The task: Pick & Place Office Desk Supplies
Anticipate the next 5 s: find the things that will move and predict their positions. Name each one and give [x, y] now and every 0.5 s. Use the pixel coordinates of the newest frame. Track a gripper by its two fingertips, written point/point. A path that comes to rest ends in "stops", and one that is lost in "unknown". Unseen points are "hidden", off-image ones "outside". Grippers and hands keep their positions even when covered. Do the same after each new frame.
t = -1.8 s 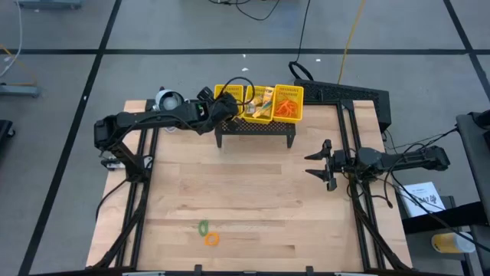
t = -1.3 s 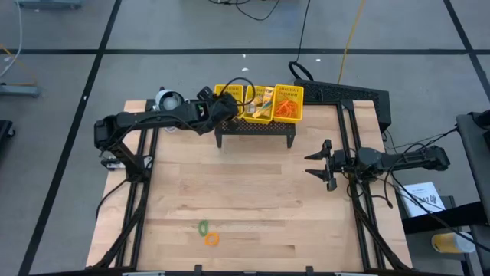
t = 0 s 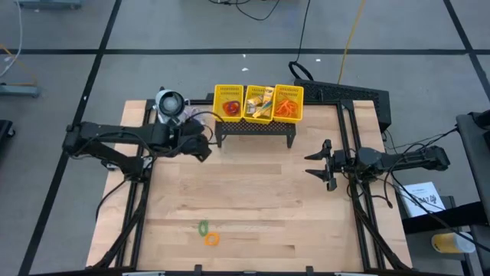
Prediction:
orange hair tie: [212, 239] [212, 239] [212, 239] [212, 239] [212, 239] [212, 239] [212, 239] hidden hidden hidden [247, 214]
robot's left gripper: [194, 128]/[203, 136] [214, 163]/[217, 171] [225, 184]/[224, 194] [232, 202]/[229, 211] [232, 216]/[231, 226] [215, 217]/[217, 228] [213, 227]/[215, 238] [208, 223]/[210, 234] [212, 226]/[213, 227] [222, 214]/[223, 215] [248, 207]/[248, 207]

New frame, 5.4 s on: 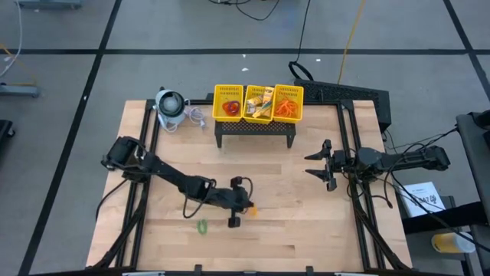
orange hair tie: [252, 210] [238, 190] [225, 169] [215, 145] [216, 125] [222, 110] stops
robot's left gripper: [254, 205]/[254, 205] [237, 183]/[237, 183] [224, 164]/[225, 165] [209, 140]/[209, 141] [216, 123]/[216, 123] [221, 100]/[222, 100] [222, 99]/[223, 100] [222, 96]/[227, 100] [218, 95]/[228, 103] [224, 99]/[233, 107] [236, 129]/[242, 140]

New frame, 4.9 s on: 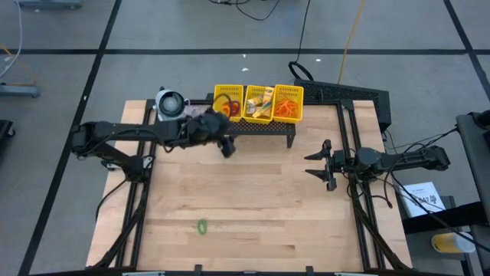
green hair tie: [202, 227] [202, 227] [202, 227] [202, 227] [202, 227] [202, 227] [202, 227] hidden hidden [206, 197] [205, 168]
robot's left gripper: [233, 121]/[240, 131] [239, 172]/[239, 185] [240, 201]/[237, 213] [235, 217]/[233, 229] [220, 223]/[219, 234] [201, 214]/[201, 226] [203, 212]/[203, 224] [205, 214]/[205, 215] [216, 208]/[216, 208] [209, 194]/[209, 195] [204, 164]/[204, 165]

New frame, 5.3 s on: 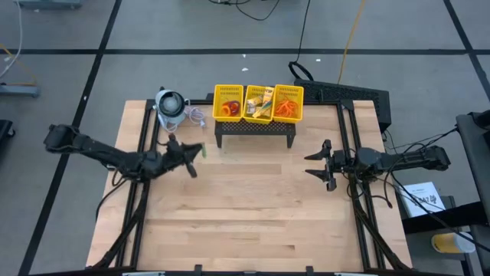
green hair tie: [204, 150] [207, 123] [228, 102] [231, 103] [233, 103] [234, 102] stops
robot's left gripper: [204, 145]/[204, 145] [208, 117]/[208, 117] [226, 94]/[226, 95] [227, 95]/[229, 96] [223, 93]/[232, 99] [213, 91]/[222, 98] [174, 106]/[181, 116] [179, 128]/[183, 138] [192, 148]/[192, 160] [186, 149]/[185, 162] [191, 151]/[190, 164]

